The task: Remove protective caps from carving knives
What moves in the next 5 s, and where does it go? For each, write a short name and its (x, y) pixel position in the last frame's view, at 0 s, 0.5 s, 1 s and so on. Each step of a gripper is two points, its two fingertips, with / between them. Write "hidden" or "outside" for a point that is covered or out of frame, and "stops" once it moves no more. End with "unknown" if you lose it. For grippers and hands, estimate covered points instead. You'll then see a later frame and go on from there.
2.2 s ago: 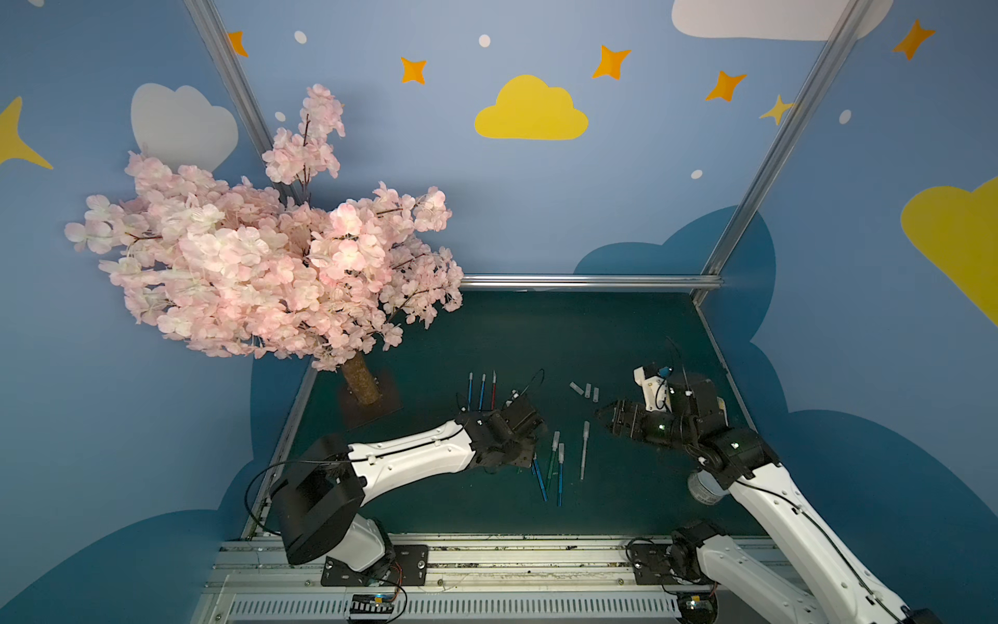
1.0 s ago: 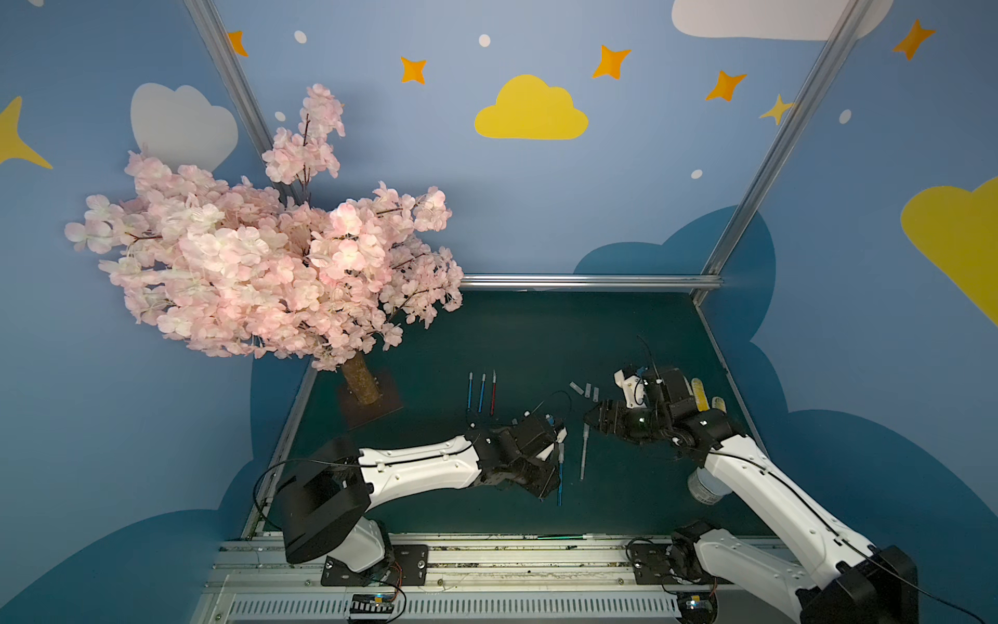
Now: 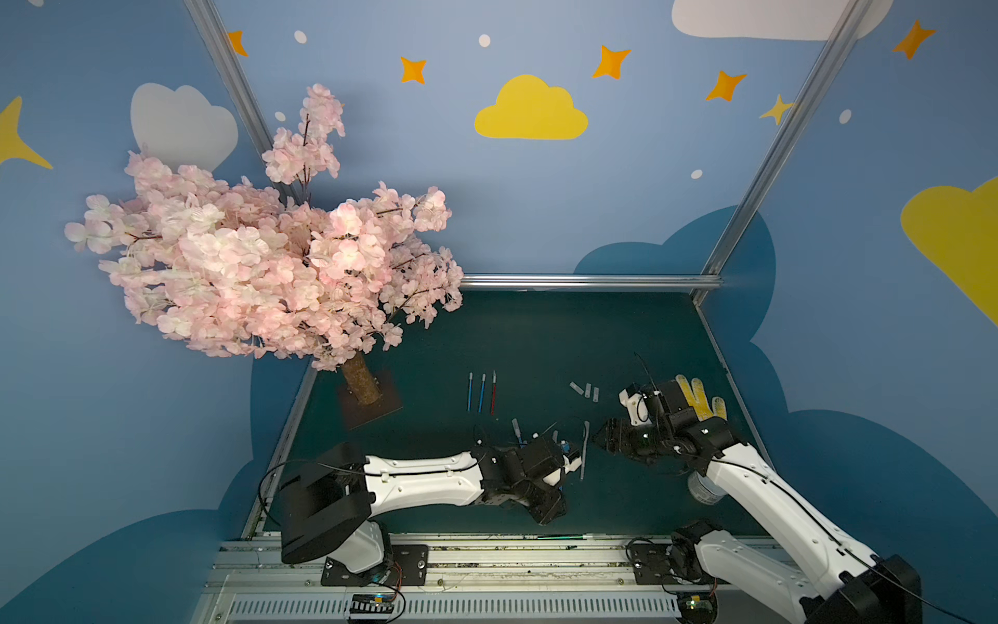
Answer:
left gripper: (549, 523)/(564, 509) (563, 537)/(584, 529) (576, 547)/(597, 538) (585, 550)/(605, 541) (586, 551)/(605, 541) (586, 551)/(605, 541) (587, 550)/(604, 539) (589, 549)/(603, 538) (589, 547)/(599, 538) stops
right gripper: (596, 429)/(597, 446) (611, 431)/(613, 450) (626, 429)/(628, 447) stops

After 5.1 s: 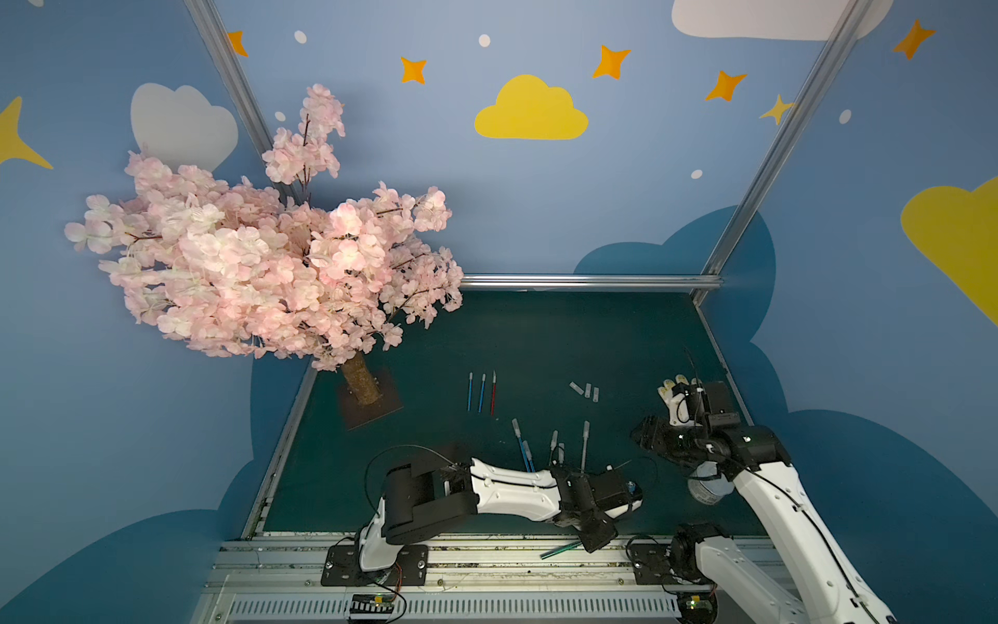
green carving knife: (568, 546) (568, 548) (568, 529) (564, 511) (562, 505) hidden hidden hidden hidden hidden (569, 472)
silver capped carving knife: (585, 451) (585, 451) (585, 451) hidden (566, 437) stops
left gripper: (589, 543)/(593, 535) (589, 543)/(593, 535) (584, 523)/(589, 516) (576, 501)/(580, 496) (567, 503)/(577, 493) (560, 520)/(574, 504) (557, 526)/(568, 510) (558, 524)/(565, 515) (558, 521)/(564, 514) (558, 507)/(562, 500) (561, 487)/(564, 480)
right gripper: (633, 427)/(635, 446) (633, 427)/(635, 446) (633, 426)/(635, 445) (633, 426)/(635, 445) (631, 425)/(632, 443) (628, 424)/(630, 441) (628, 424)/(630, 441) (628, 424)/(630, 441) (621, 425)/(623, 441) (606, 426)/(608, 440) (587, 427)/(590, 441)

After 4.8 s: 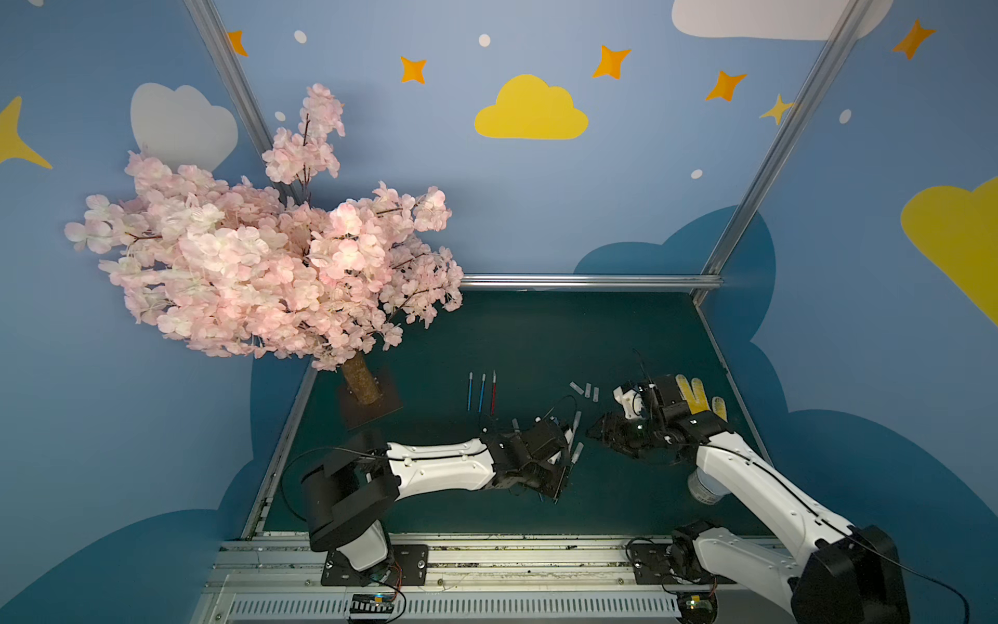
green carving knife: (568, 473) (571, 471) (571, 471) (573, 462) (575, 456) (577, 453) (578, 450) (580, 447) (581, 455) (591, 474) (613, 489)
translucent cap of green knife: (577, 451) (580, 448) (579, 448) (581, 438) (585, 433) (588, 430) (589, 428) (592, 425) (594, 418) (601, 411) (609, 415)
left gripper: (558, 490)/(561, 482) (564, 484)/(568, 476) (564, 484)/(568, 476) (567, 474)/(570, 466) (569, 467)/(572, 460) (570, 464)/(574, 456) (571, 462)/(574, 454) (572, 461)/(575, 453) (571, 466)/(575, 456) (569, 477)/(574, 463) (569, 479)/(575, 465)
right gripper: (591, 426)/(593, 440) (582, 429)/(586, 441) (580, 428)/(585, 440) (584, 421)/(588, 432) (588, 417)/(593, 427) (591, 415)/(595, 425) (591, 415)/(596, 422) (593, 414)/(597, 420) (596, 407)/(599, 413) (602, 400)/(605, 406) (609, 404)/(614, 409)

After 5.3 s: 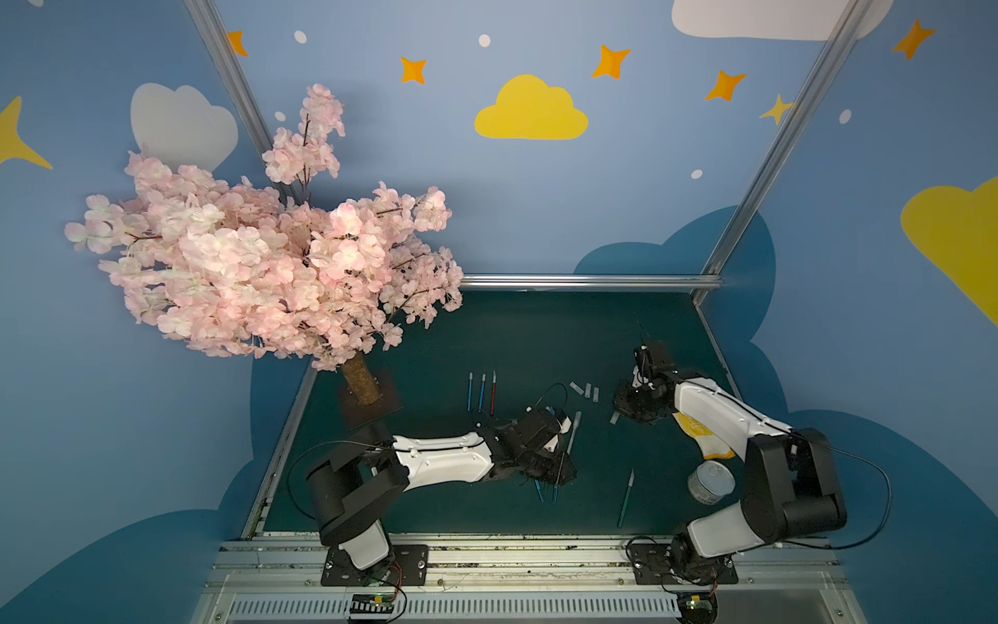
green carving knife: (627, 498) (632, 504) (633, 505) (633, 505) (631, 504) (630, 503) (627, 499) (618, 480) (610, 461) (597, 443) (563, 425)
left gripper: (569, 480)/(575, 466) (567, 480)/(573, 466) (564, 480)/(570, 465) (561, 479)/(568, 463) (558, 478)/(564, 461) (555, 478)/(561, 459) (551, 477)/(557, 457) (545, 475)/(551, 454) (539, 473)/(545, 451) (532, 471)/(537, 449) (518, 470)/(524, 445)
right gripper: (613, 407)/(619, 412) (615, 406)/(625, 414) (621, 435)/(633, 445) (627, 476)/(643, 485) (627, 478)/(640, 486) (627, 480)/(638, 486) (625, 479)/(634, 483) (617, 461)/(626, 465) (609, 443)/(617, 447) (595, 425)/(603, 428) (560, 407)/(568, 410)

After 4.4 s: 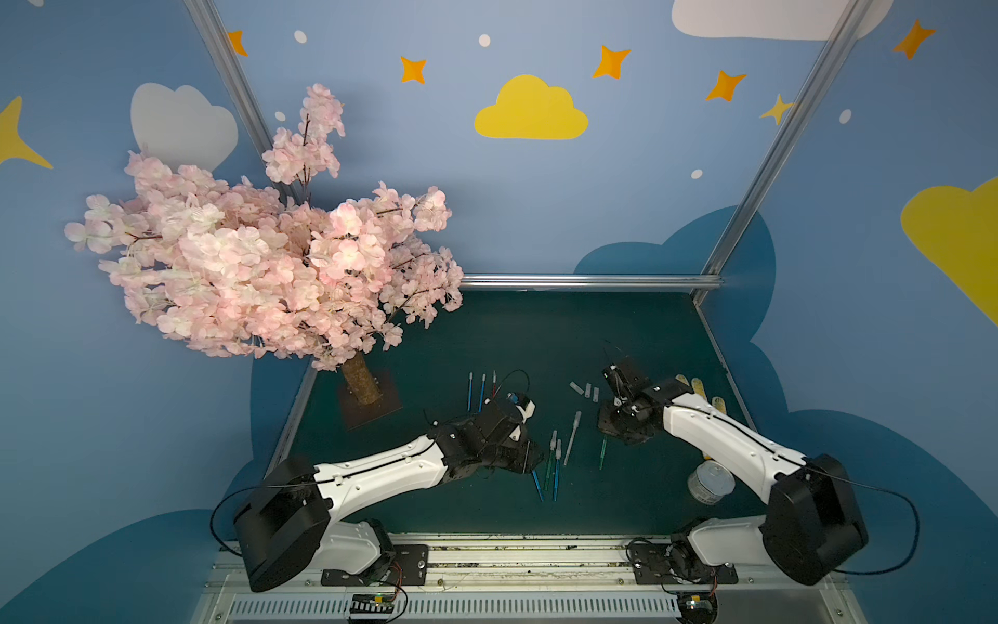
green carving knife: (603, 446) (570, 429) (536, 412) (508, 398) stops
left gripper: (535, 471)/(540, 449) (521, 471)/(527, 446) (507, 470)/(514, 443) (496, 470)/(504, 440) (497, 470)/(505, 438) (511, 473)/(518, 441) (517, 469)/(523, 441) (522, 465)/(527, 441) (525, 464)/(530, 443) stops
right gripper: (602, 429)/(610, 432) (567, 411)/(575, 414) (532, 392)/(540, 395) (503, 377)/(512, 381) (499, 376)/(516, 381) (511, 356)/(511, 378) (535, 373)/(535, 399) (558, 390)/(559, 420) (572, 401)/(574, 433) stops

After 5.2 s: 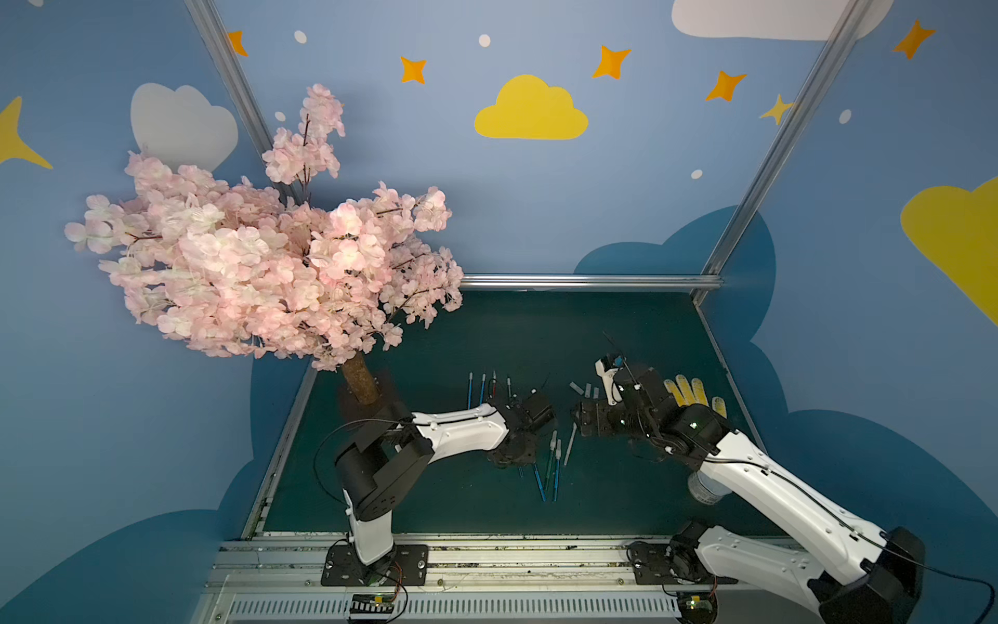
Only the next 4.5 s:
translucent cap of blue knife: hidden hidden hidden hidden (540, 422) (547, 420) (552, 420) (552, 421) (553, 418) (559, 404)
left gripper: (519, 462)/(526, 451) (518, 459)/(522, 452) (519, 465)/(523, 458) (519, 467)/(524, 460) (527, 461)/(530, 453) (535, 459)/(538, 451) (540, 459)/(543, 451) stops
right gripper: (575, 402)/(577, 434) (575, 402)/(577, 434) (575, 401)/(577, 432) (575, 398)/(576, 424) (572, 395)/(572, 414) (562, 398)/(563, 413) (554, 402)/(556, 414) (552, 406)/(555, 414) (553, 405)/(556, 411) (561, 391)/(564, 397)

